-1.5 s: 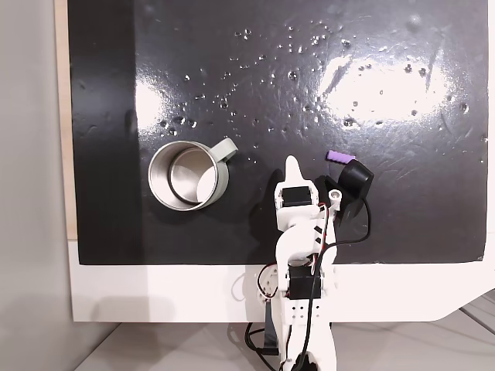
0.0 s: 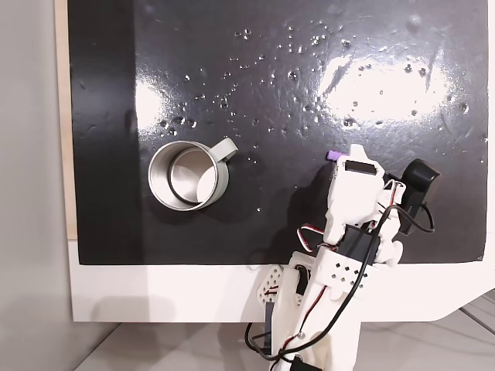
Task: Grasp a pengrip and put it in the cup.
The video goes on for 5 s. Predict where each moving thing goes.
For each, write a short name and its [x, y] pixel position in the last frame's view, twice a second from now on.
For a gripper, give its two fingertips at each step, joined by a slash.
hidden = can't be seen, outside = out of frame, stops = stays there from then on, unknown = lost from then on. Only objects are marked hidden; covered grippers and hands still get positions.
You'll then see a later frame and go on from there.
purple pen grip: [341, 158] [341, 158] [341, 158] [341, 158] [341, 158] [340, 172] [336, 165] hidden hidden hidden hidden
gripper: [352, 163]/[356, 150] [350, 166]/[357, 133] [340, 176]/[345, 144] [344, 179]/[349, 148] [340, 173]/[342, 158] [338, 176]/[338, 176] [334, 167]/[334, 167] [289, 157]/[289, 157] [221, 172]/[221, 172] [196, 171]/[196, 171] [190, 172]/[182, 164]

